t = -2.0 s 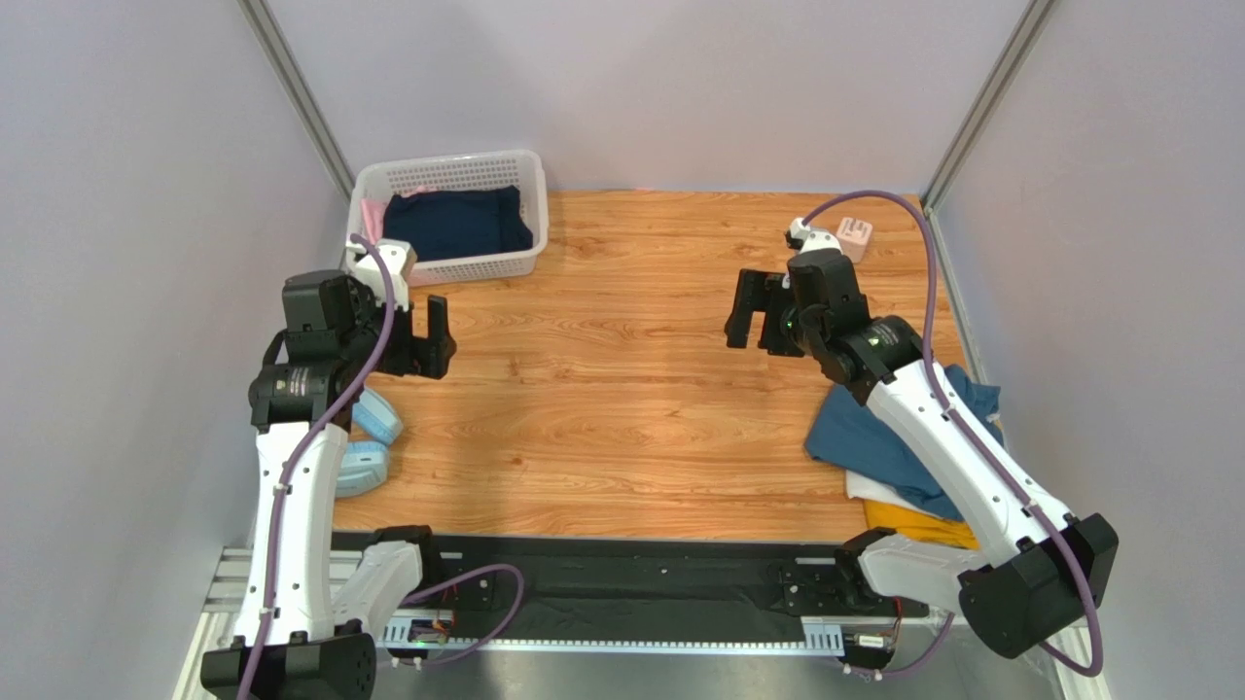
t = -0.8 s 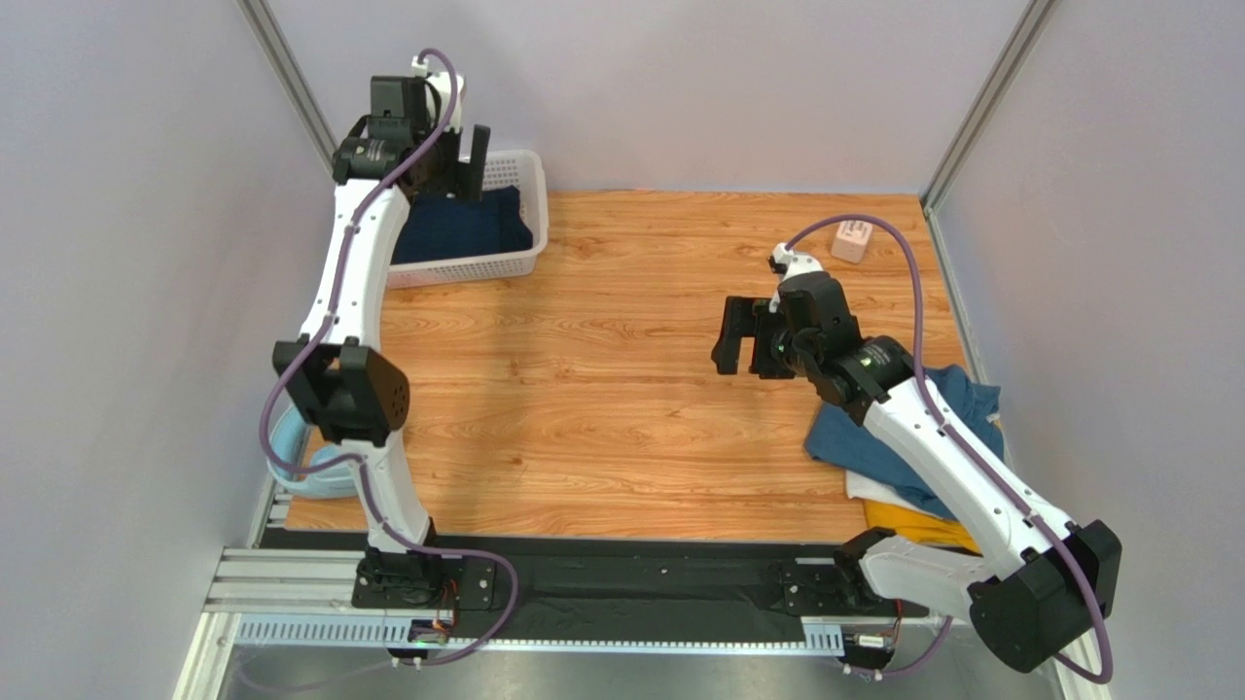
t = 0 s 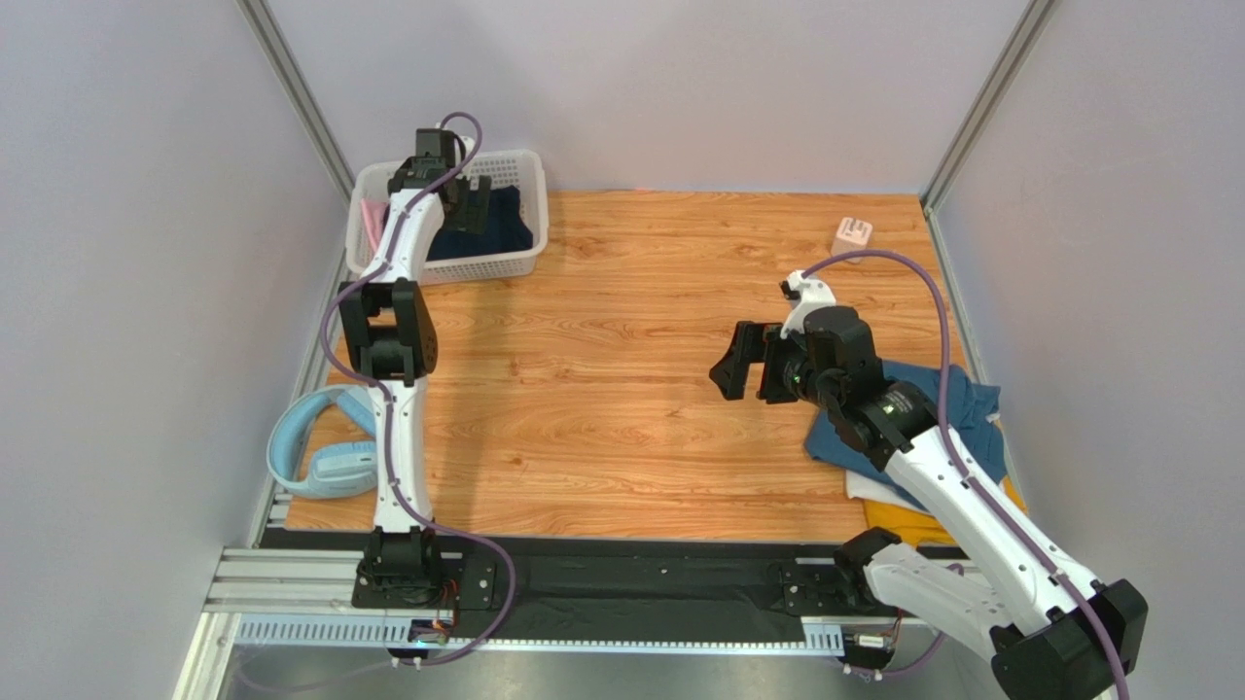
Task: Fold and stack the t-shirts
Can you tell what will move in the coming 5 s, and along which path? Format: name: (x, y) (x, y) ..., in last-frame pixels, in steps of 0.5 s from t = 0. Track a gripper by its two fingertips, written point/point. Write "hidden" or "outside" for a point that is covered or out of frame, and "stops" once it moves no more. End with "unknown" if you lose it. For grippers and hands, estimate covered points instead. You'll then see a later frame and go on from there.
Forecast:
navy t-shirt: (459, 222) (459, 222) (463, 217) (492, 222) (558, 279) (627, 346) (588, 410) (568, 424) stops
robot's left gripper: (429, 222)/(475, 229) (450, 233)/(471, 236) (461, 233)/(461, 233) (444, 110)/(444, 110) (564, 232)/(564, 232) (658, 299)/(658, 299) (518, 393)/(522, 397) (497, 351)/(534, 386) (560, 383)/(585, 421) (587, 402)/(609, 438) (593, 398)/(615, 431)
robot's right gripper: (712, 373)/(763, 371) (704, 371)/(754, 369) (701, 373)/(749, 370) (706, 377)/(753, 373) (717, 382)/(763, 377) (726, 383)/(772, 380) (720, 391)/(769, 390) (690, 406)/(735, 409) (654, 374)/(693, 377) (654, 380)/(670, 382) (660, 384)/(661, 384)

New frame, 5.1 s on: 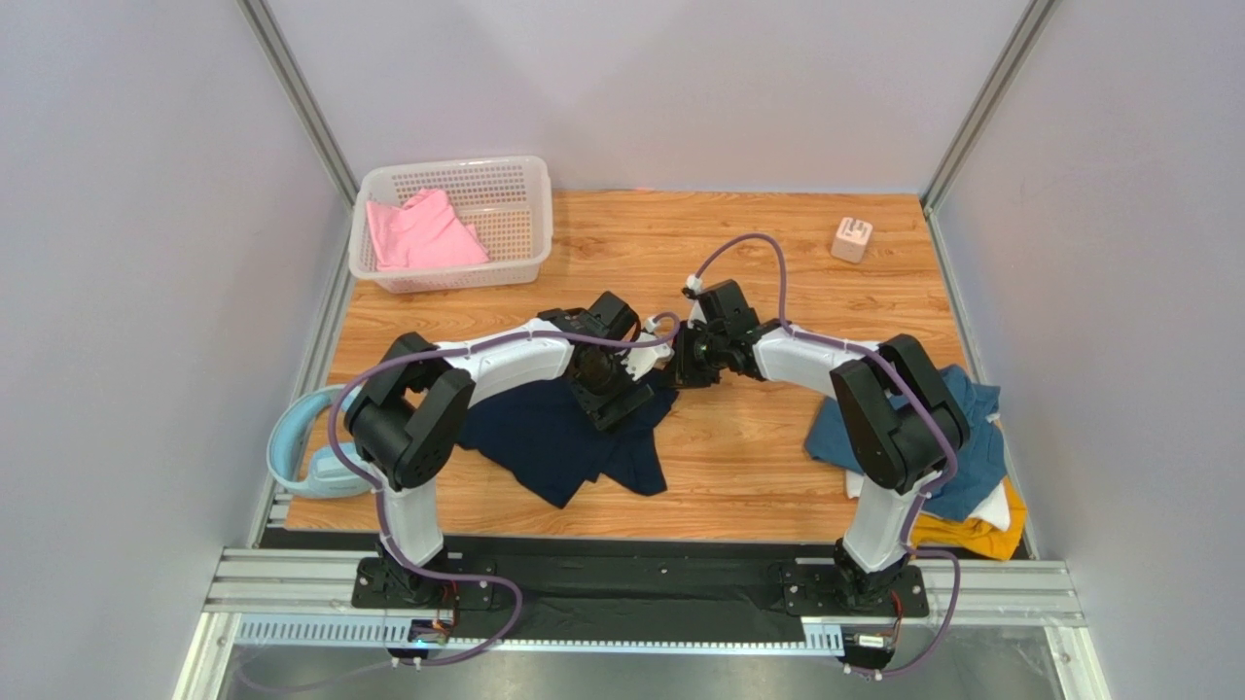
navy t-shirt: (568, 424) (559, 411) (587, 316) (661, 414) stops
robot's left gripper: (594, 399)/(615, 431) (599, 390)/(599, 390) (526, 294)/(530, 299) (485, 347)/(485, 347) (540, 450)/(543, 459) (535, 463)/(540, 485) (529, 466)/(534, 504) (542, 449)/(550, 505) (541, 460)/(546, 515) (545, 475)/(548, 500) (517, 414)/(517, 414)
robot's right gripper: (660, 385)/(661, 385) (662, 378)/(663, 378) (705, 262)/(706, 262) (752, 289)/(753, 289) (769, 277)/(770, 277) (757, 285)/(758, 285) (750, 281)/(750, 281) stops

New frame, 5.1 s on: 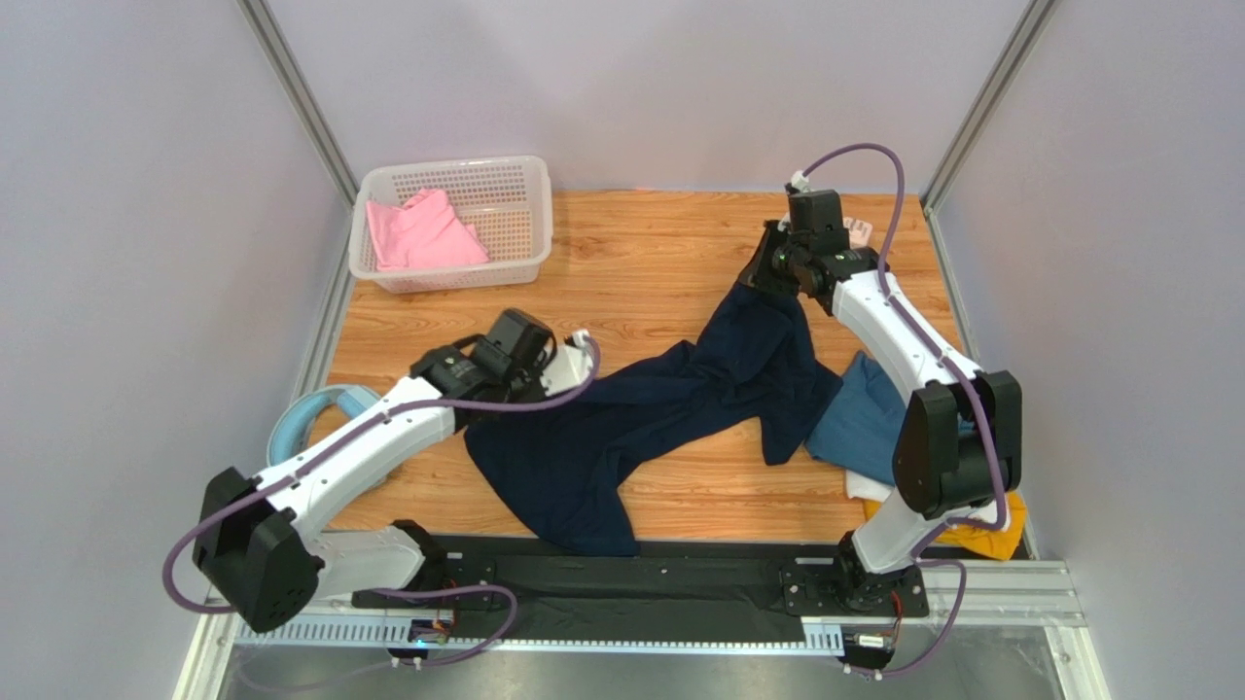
navy t-shirt: (656, 408) (619, 382) (616, 381) (624, 426) (626, 468) stops
robot's left gripper: (504, 383)/(504, 383) (453, 306)/(453, 306) (353, 252)/(353, 252) (376, 323)/(376, 323) (460, 331)/(460, 331) stops
robot's right gripper: (744, 279)/(745, 279) (800, 285)/(800, 285) (854, 319)/(854, 319) (840, 328)/(841, 328) (757, 341)/(789, 359) (756, 383)/(787, 395) (737, 450)/(763, 461) (733, 435)/(758, 443) (740, 431)/(765, 438) (745, 432)/(763, 437) (752, 431)/(752, 431)

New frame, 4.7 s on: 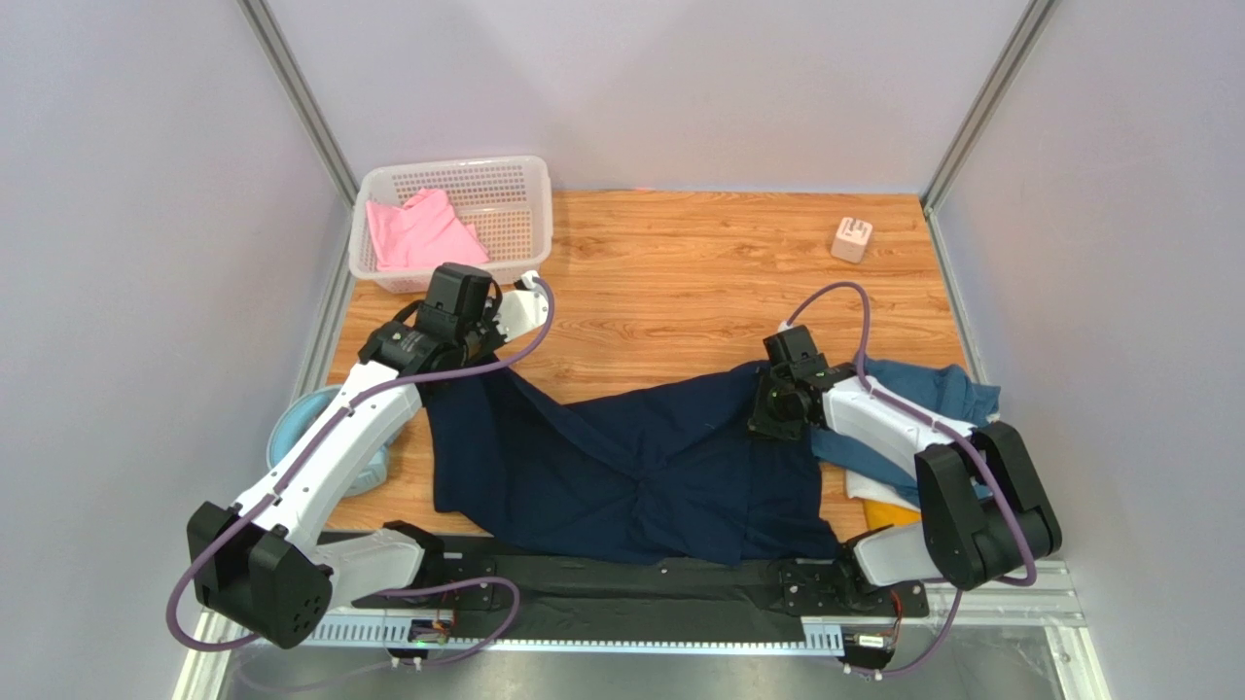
navy t-shirt: (624, 467) (627, 453) (670, 389) (638, 426) (617, 410) (608, 389) (608, 392) (609, 399) stops
robot's left gripper: (461, 331)/(461, 331) (446, 313)/(446, 313) (329, 263)/(329, 263) (338, 300)/(338, 300) (441, 291)/(441, 291) (440, 263)/(440, 263) (419, 276)/(419, 276) (444, 317)/(444, 317) (443, 304)/(443, 304) stops
robot's right gripper: (748, 433)/(750, 434) (763, 373)/(763, 373) (888, 350)/(888, 350) (919, 334)/(919, 334) (799, 299)/(799, 299) (789, 274)/(789, 274) (805, 288)/(805, 288) (768, 299)/(770, 300) (740, 323)/(770, 338) (725, 370)/(750, 382) (720, 379)/(738, 388)

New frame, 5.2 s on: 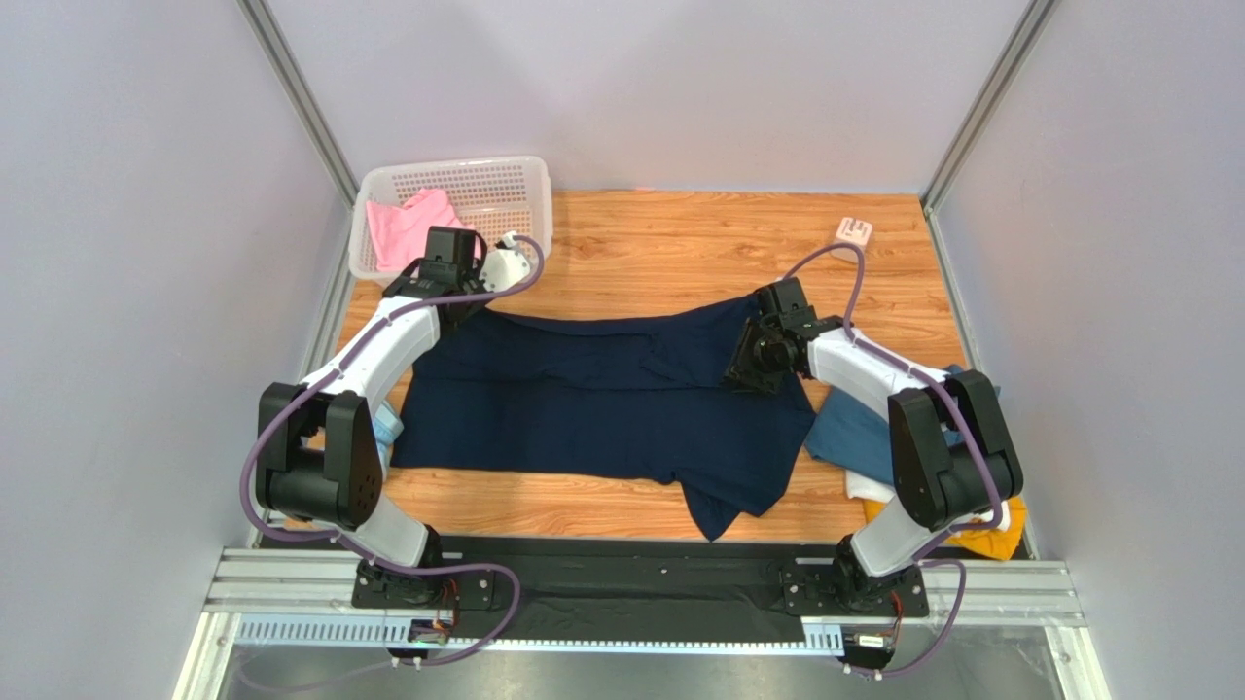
navy t-shirt: (609, 402) (609, 402) (609, 391) (609, 374) (625, 366) (653, 429) (606, 413) (593, 368) (595, 360) (594, 387) (597, 401)
robot's left gripper: (448, 302)/(448, 302) (447, 310)/(447, 310) (435, 279)/(435, 279) (397, 265)/(397, 265) (309, 234)/(309, 234) (335, 335)/(335, 335) (433, 303)/(433, 303) (443, 244)/(443, 244) (434, 234)/(434, 234) (429, 295)/(429, 295) (426, 343)/(432, 354)
robot's right gripper: (722, 381)/(734, 387) (725, 367)/(725, 367) (737, 270)/(737, 270) (798, 271)/(798, 271) (933, 276)/(933, 276) (963, 294)/(963, 294) (807, 233)/(807, 233) (805, 224)/(805, 224) (811, 226)/(811, 226) (796, 295)/(796, 295) (788, 380)/(788, 380)

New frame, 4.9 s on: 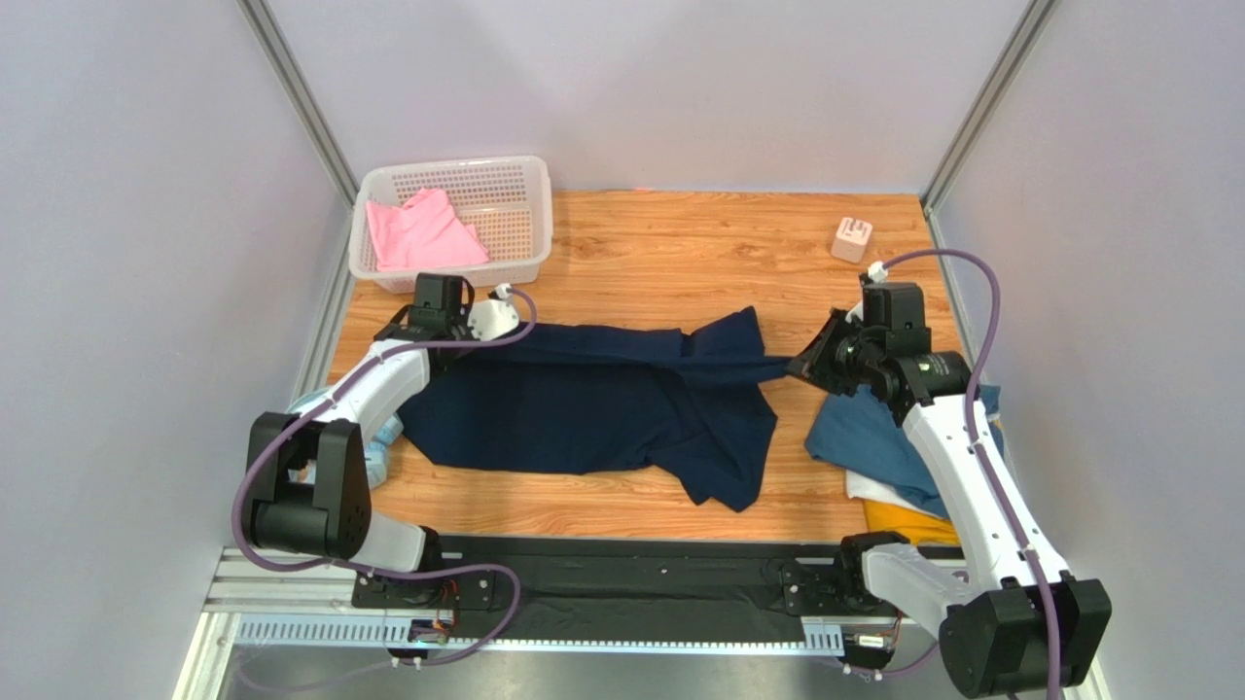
navy t-shirt: (597, 401) (597, 402) (597, 402) (597, 402) (633, 386) (645, 381) stops
robot's left gripper: (428, 339)/(431, 344) (403, 291)/(439, 335) (423, 309)/(454, 348) (437, 299)/(467, 337) (432, 293)/(463, 332) (470, 338)/(493, 381) (470, 356)/(493, 400) (482, 354)/(505, 393) (485, 361)/(492, 374) (480, 329)/(481, 332) (476, 329)/(476, 329)
robot's right gripper: (791, 369)/(791, 369) (764, 342)/(783, 354) (718, 333)/(728, 340) (732, 327)/(740, 332) (778, 320)/(784, 325) (777, 284)/(792, 294) (765, 310)/(783, 319) (770, 342)/(788, 351) (773, 368)/(788, 376) (782, 394)/(812, 407) (778, 425)/(806, 437)

